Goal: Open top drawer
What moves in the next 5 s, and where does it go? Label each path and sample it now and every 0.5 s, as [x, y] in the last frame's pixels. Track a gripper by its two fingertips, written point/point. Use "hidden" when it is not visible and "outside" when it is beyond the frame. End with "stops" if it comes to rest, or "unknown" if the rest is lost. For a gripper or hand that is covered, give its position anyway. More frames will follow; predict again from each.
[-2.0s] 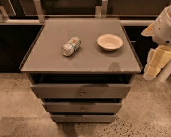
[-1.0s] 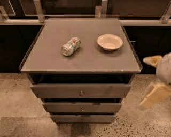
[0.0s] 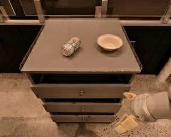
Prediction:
robot gripper: [124, 94]/[116, 131] [123, 92]/[113, 128] [119, 88]/[107, 119] [116, 84]/[105, 113] [113, 79]/[103, 106] [111, 75]/[101, 100] [111, 76]/[101, 101] [111, 77]/[100, 103] [111, 78]/[100, 103] [114, 81]/[103, 107] [120, 88]/[110, 119]

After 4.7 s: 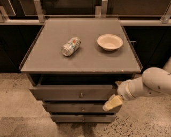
gray top drawer: [81, 82] [81, 82] [81, 82] [81, 82] [81, 82] [81, 82] [81, 82] [81, 82] [81, 83] [80, 85] [80, 87]
robot gripper: [115, 82]/[104, 109] [120, 88]/[111, 120] [122, 90]/[114, 125] [119, 87]/[109, 119] [116, 84]/[104, 113] [113, 80]/[100, 107] [111, 77]/[99, 101] [110, 78]/[99, 103] [110, 80]/[100, 106] [110, 85]/[102, 114] [112, 90]/[106, 120]

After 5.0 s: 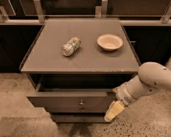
gray top drawer: [80, 87] [80, 87] [80, 87] [80, 87] [80, 87] [80, 88] [80, 89] [80, 92] [80, 96] [80, 98] [80, 99]
robot gripper: [112, 90]/[106, 120] [112, 88]/[106, 118] [110, 84]/[104, 112] [110, 87]/[103, 115] [108, 88]/[102, 117] [108, 89]/[102, 118] [108, 90]/[103, 119] [110, 95]/[107, 125] [113, 100]/[115, 132] [116, 104]/[121, 136] [119, 104]/[126, 136]

